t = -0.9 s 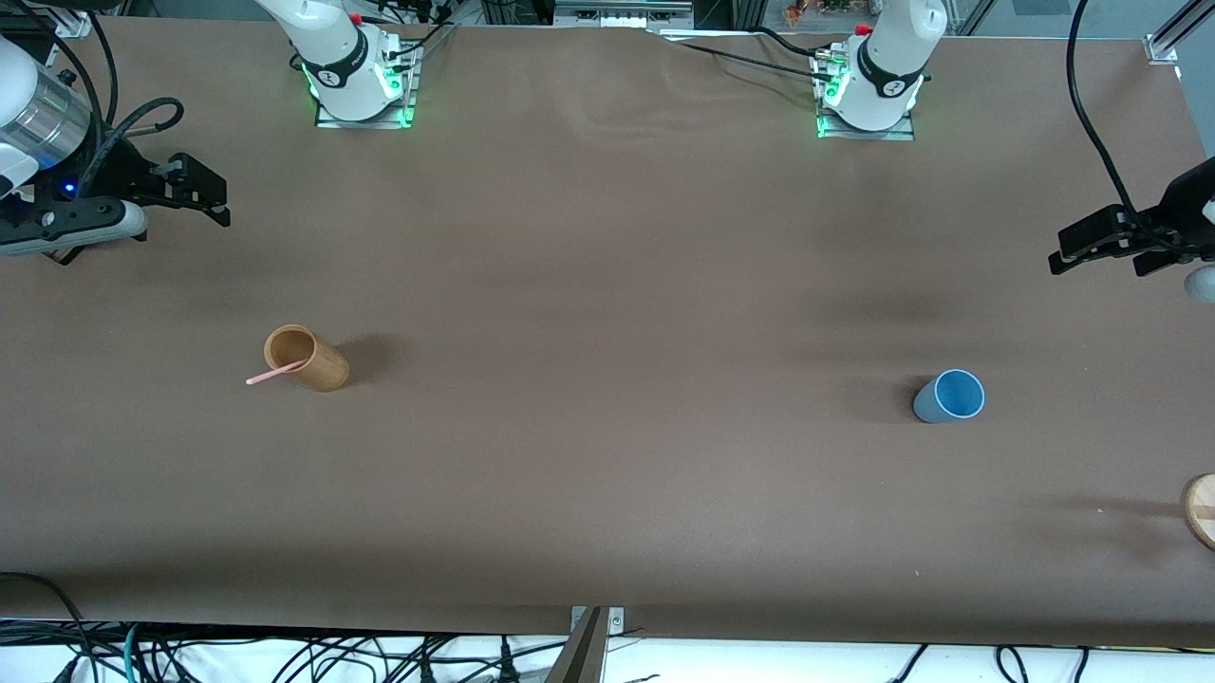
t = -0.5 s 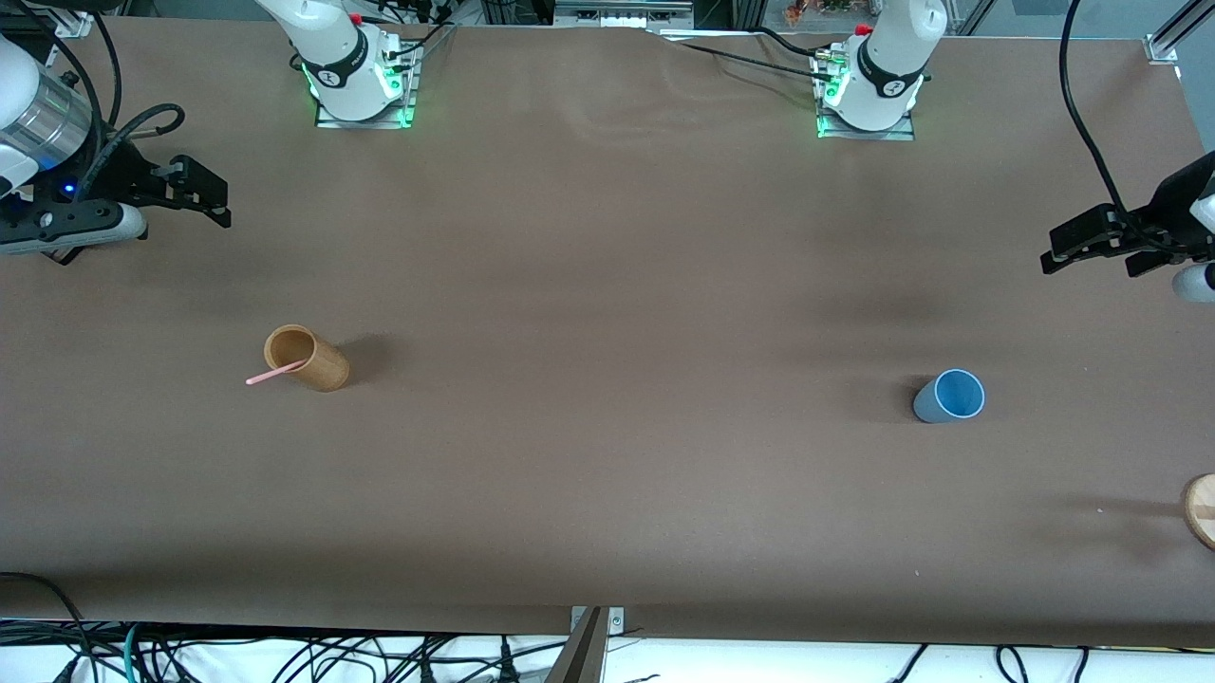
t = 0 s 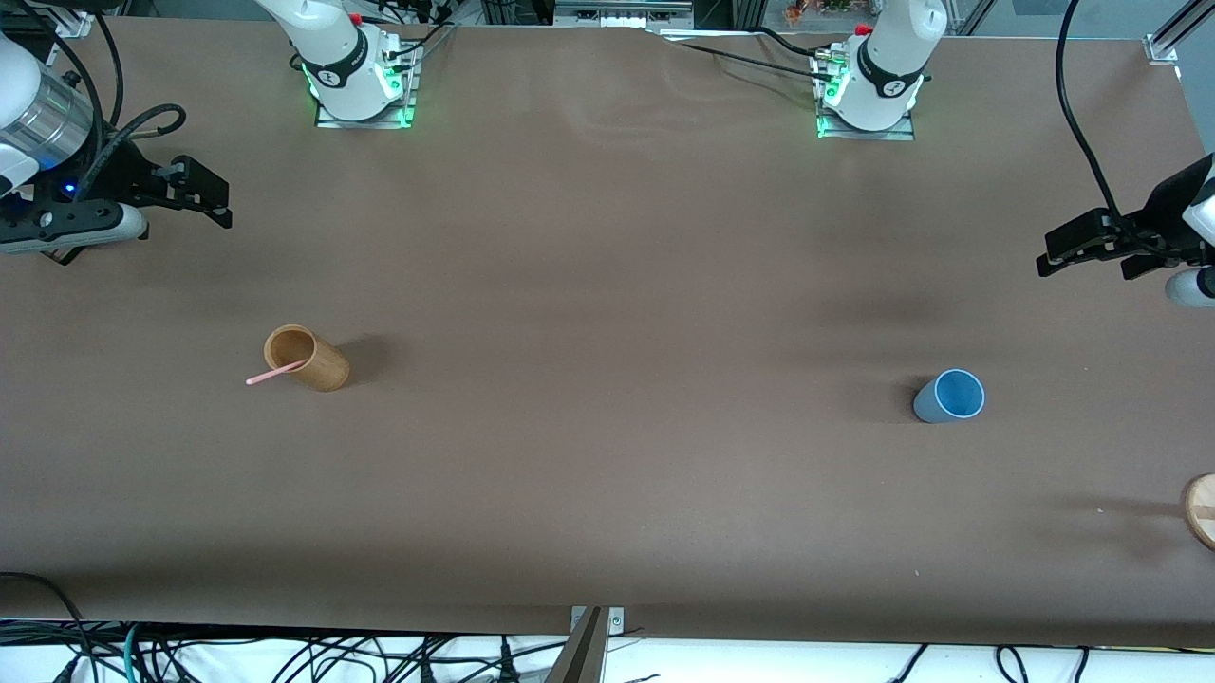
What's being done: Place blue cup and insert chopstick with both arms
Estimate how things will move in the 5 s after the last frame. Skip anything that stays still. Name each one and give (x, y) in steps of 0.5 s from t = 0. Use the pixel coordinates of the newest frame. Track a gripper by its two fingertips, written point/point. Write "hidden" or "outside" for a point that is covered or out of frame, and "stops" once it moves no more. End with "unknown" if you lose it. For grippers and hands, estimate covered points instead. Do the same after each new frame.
pink chopstick: (277, 372) (277, 372) (277, 372) (277, 372) (277, 372) (277, 372) (277, 372) (277, 372) (277, 372) (270, 370) (213, 320)
robot's left gripper: (1041, 268)/(1119, 271) (1040, 268)/(1119, 271) (1039, 269)/(1118, 272) (1009, 314)/(1081, 315) (919, 361)/(981, 362) (888, 377)/(945, 378) (884, 381)/(938, 382) (892, 391)/(939, 391) (900, 393)/(938, 392) (929, 390)/(932, 390) (822, 379)/(825, 379)
robot's right gripper: (149, 233)/(225, 223) (140, 234)/(217, 224) (129, 231)/(208, 222) (119, 225)/(199, 214) (123, 226)/(202, 215) (168, 298)/(240, 287) (210, 372)/(274, 360) (240, 379)/(288, 371) (265, 377)/(284, 374) (262, 378)/(267, 377) (195, 330)/(202, 329)

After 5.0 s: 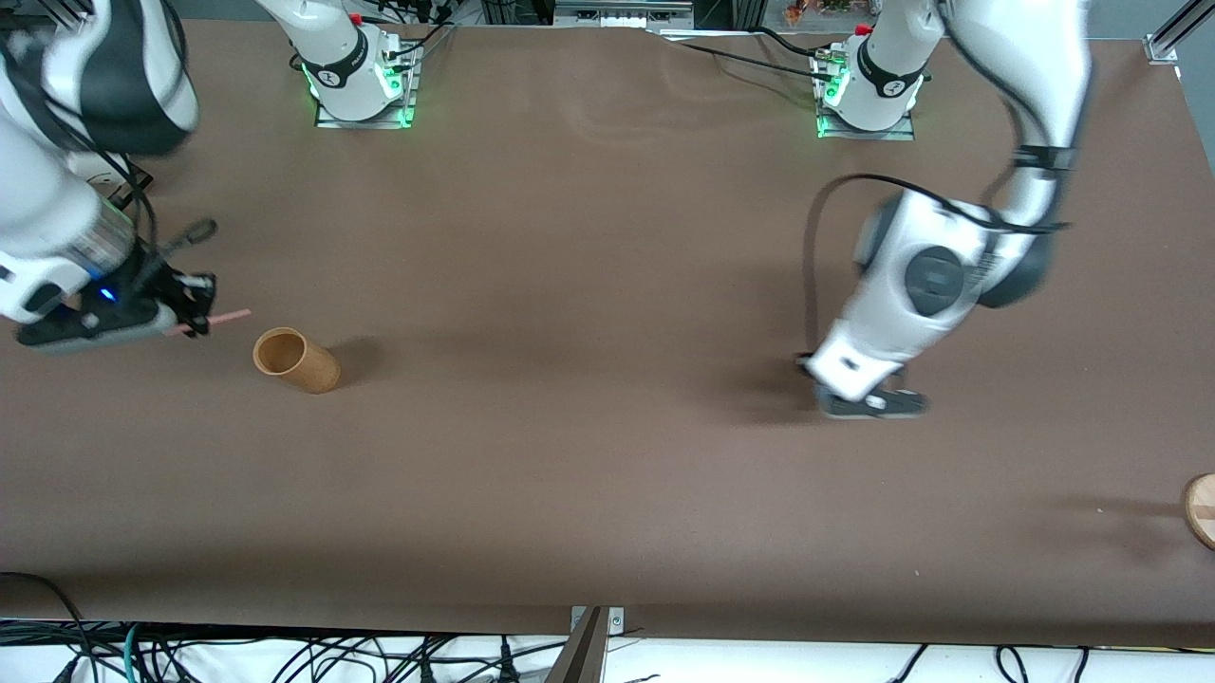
pink chopstick: (213, 321) (222, 292) (280, 295) (344, 312) (397, 321) hidden hidden hidden hidden (644, 353) (644, 353)
robot's left gripper: (825, 380)/(828, 379) (678, 355)/(681, 355) (644, 358)/(647, 358) (639, 366)/(654, 360) (627, 368)/(678, 350) (765, 355)/(835, 351) (1013, 349)/(1095, 344) (1087, 295)/(1176, 299) (1081, 238)/(1162, 241) (1064, 240)/(1144, 242) (1062, 262)/(1143, 265)
robot's right gripper: (196, 331)/(203, 330) (194, 293)/(202, 291) (273, 303)/(280, 302) (330, 322)/(336, 321) (412, 334)/(418, 333) (523, 353)/(530, 353) (621, 359)/(626, 360) (633, 361)/(639, 362) (628, 373)/(642, 375) (547, 365)/(606, 377) (342, 342)/(413, 340)

